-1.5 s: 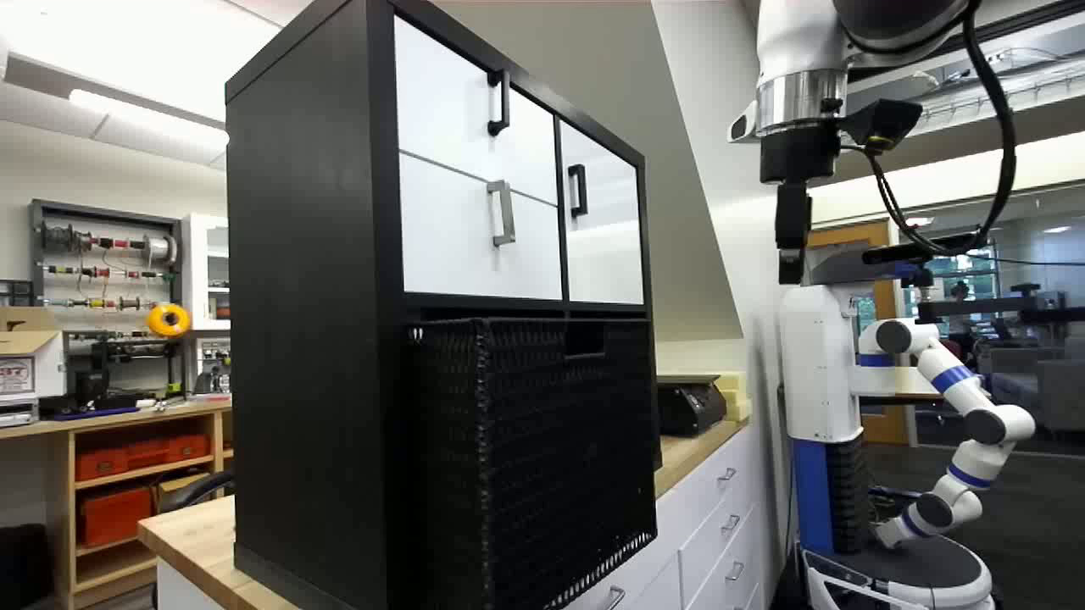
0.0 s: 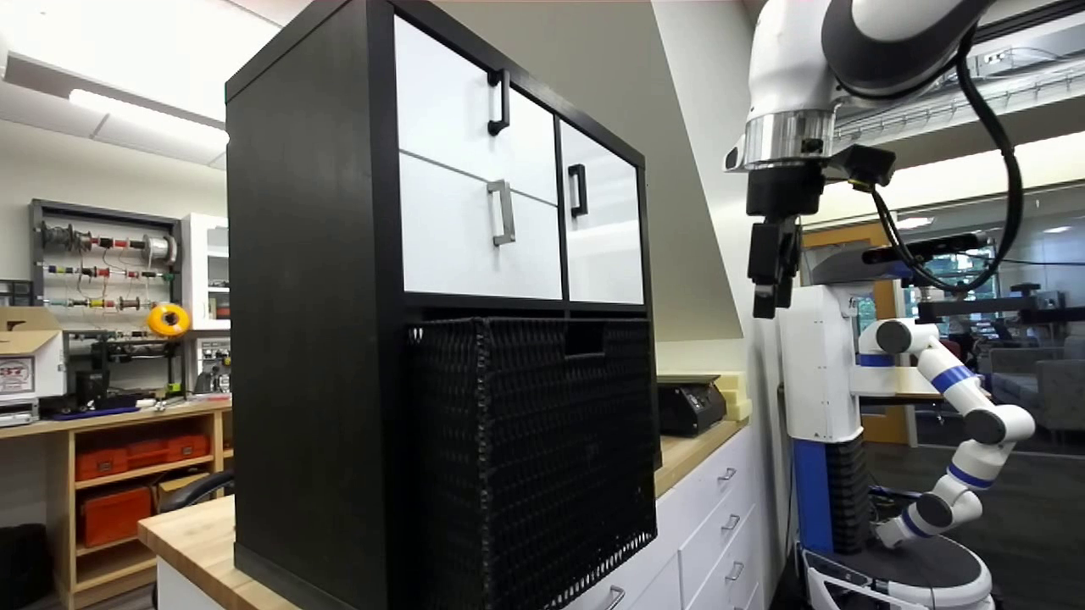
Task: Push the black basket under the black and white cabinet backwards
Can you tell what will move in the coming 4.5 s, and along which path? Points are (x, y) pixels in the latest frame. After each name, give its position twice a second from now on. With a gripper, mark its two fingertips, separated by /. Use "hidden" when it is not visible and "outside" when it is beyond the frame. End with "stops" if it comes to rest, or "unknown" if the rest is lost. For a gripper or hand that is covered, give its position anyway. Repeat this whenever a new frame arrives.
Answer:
black woven basket: (522, 457) (522, 457) (522, 457) (520, 456) (515, 453) (500, 451) (485, 449) (474, 447) stops
black robot gripper: (763, 317)/(783, 307) (718, 363)/(750, 350) (675, 388)/(715, 376) (626, 393)/(669, 384) (582, 396)/(626, 389) (553, 399)/(598, 395) (524, 403)/(570, 400) (509, 402)/(554, 400) (522, 393)/(565, 388) (532, 386)/(573, 380)

